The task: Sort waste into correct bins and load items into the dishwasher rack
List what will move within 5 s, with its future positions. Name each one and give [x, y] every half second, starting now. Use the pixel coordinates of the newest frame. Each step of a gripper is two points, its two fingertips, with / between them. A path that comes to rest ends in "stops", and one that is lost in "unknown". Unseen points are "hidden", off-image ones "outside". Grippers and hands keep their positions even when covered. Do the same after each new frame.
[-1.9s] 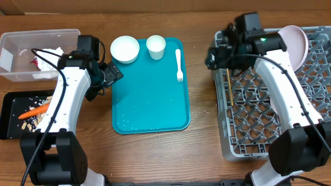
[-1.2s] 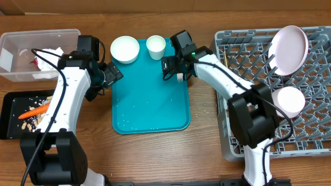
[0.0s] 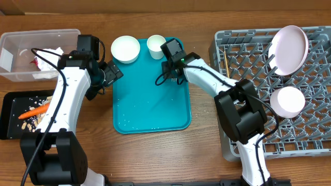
white plastic fork: [176, 66] [175, 66] [175, 67] [177, 65] [198, 58] [226, 57] [225, 61] hidden hidden hidden hidden
robot's left gripper: [97, 93]/[117, 76] [97, 93]/[117, 77] [97, 93]/[117, 77] [97, 93]/[117, 77] [97, 92]/[117, 76] [97, 92]/[117, 76] [97, 93]/[117, 76] [101, 90]/[121, 75] [95, 73]/[117, 60] [95, 69]/[118, 58] [104, 56]/[123, 43]
robot's right gripper: [167, 71]/[178, 70] [172, 70]/[180, 71] [175, 70]/[178, 70] [174, 74]/[175, 74] [198, 54]/[200, 54] [230, 55]/[232, 55] [222, 60]/[240, 61] [200, 57]/[219, 60] [169, 50]/[189, 50] [168, 48]/[188, 47] [168, 48]/[188, 47]

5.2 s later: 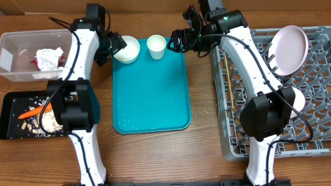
white bowl: [125, 50] [125, 50] [125, 50] [126, 50] [129, 66] [143, 83] [153, 88] [151, 88] stops
robot's left gripper: [108, 61]/[123, 48] [118, 61]/[126, 54] [117, 62]/[124, 54] [120, 66]/[124, 61] [120, 78]/[120, 78] [131, 89]/[131, 89] [136, 94]/[139, 93] [125, 71]/[139, 67] [82, 65]/[104, 49] [60, 70]/[81, 52] [60, 69]/[81, 52]
robot's right gripper: [168, 48]/[188, 47] [169, 47]/[189, 47] [169, 47]/[189, 47] [169, 47]/[189, 47] [169, 47]/[189, 47] [169, 48]/[189, 47] [169, 48]/[189, 47] [169, 47]/[189, 47] [152, 68]/[172, 63] [134, 87]/[144, 81] [137, 94]/[146, 89]

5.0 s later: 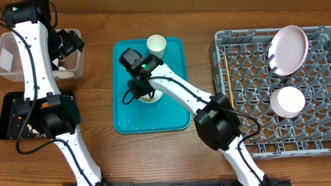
white bowl: [149, 88] [142, 92] [142, 93] [144, 94] [146, 95] [169, 81] [226, 48] [301, 44] [330, 67] [328, 70] [324, 69]
robot's right gripper: [137, 94]/[146, 89] [134, 102]/[145, 96] [127, 97]/[140, 90] [127, 108]/[138, 101] [135, 102]/[135, 102] [138, 92]/[139, 92] [215, 37]/[215, 37] [317, 33]/[318, 33] outside outside [328, 65]/[328, 65]

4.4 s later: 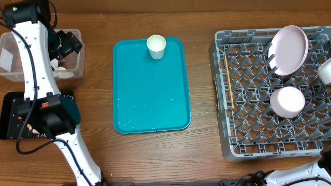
white bowl: [329, 70] [325, 70] [320, 69] [319, 70] [322, 73] [322, 81] stops
robot's left gripper: [55, 70]/[78, 53] [55, 70]/[78, 53] [55, 70]/[78, 53] [55, 70]/[78, 53] [55, 70]/[78, 53] [55, 70]/[78, 53] [61, 69]/[82, 52] [65, 68]/[86, 51] stops
robot's right gripper: outside [330, 66]/[330, 66] [325, 66]/[325, 66] [324, 67]/[324, 67] outside outside outside outside outside outside outside

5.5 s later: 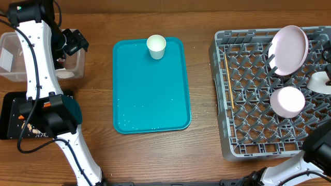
white cup: [156, 47] [156, 47] [156, 47] [156, 47] [156, 47] [156, 47] [156, 47] [156, 47] [152, 51] [152, 66] [156, 74]
robot's left gripper: [65, 68]/[86, 51] [65, 68]/[86, 51] [65, 68]/[86, 51] [100, 58]/[122, 46] [108, 53]/[132, 45] [127, 34]/[149, 24] [140, 48]/[162, 40] [136, 52]/[153, 45] [145, 56]/[146, 56] [146, 70]/[146, 70] [158, 82]/[158, 82]
robot's right gripper: outside [330, 85]/[330, 85] [327, 46]/outside [244, 27]/[260, 38] [196, 33]/[217, 36] [204, 30]/[227, 37] stops

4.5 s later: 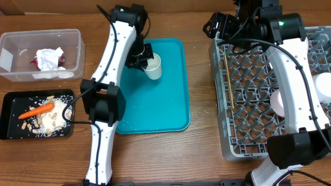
white cup: [152, 66] [156, 74] [159, 82] [161, 87] stops
robot's left gripper: [146, 70]/[146, 70] [158, 82]/[158, 82] [150, 87]/[159, 87] [145, 76]/[161, 75] [90, 57]/[117, 45] [54, 69]/[76, 49] stops
robot's right gripper: [204, 29]/[227, 37] [204, 29]/[227, 37] [204, 29]/[227, 37] [204, 29]/[227, 37] [204, 29]/[227, 37] [190, 35]/[212, 40] [142, 83]/[163, 75] [141, 93]/[155, 87] [147, 90]/[157, 86] [151, 92]/[158, 89] [154, 92]/[159, 90]

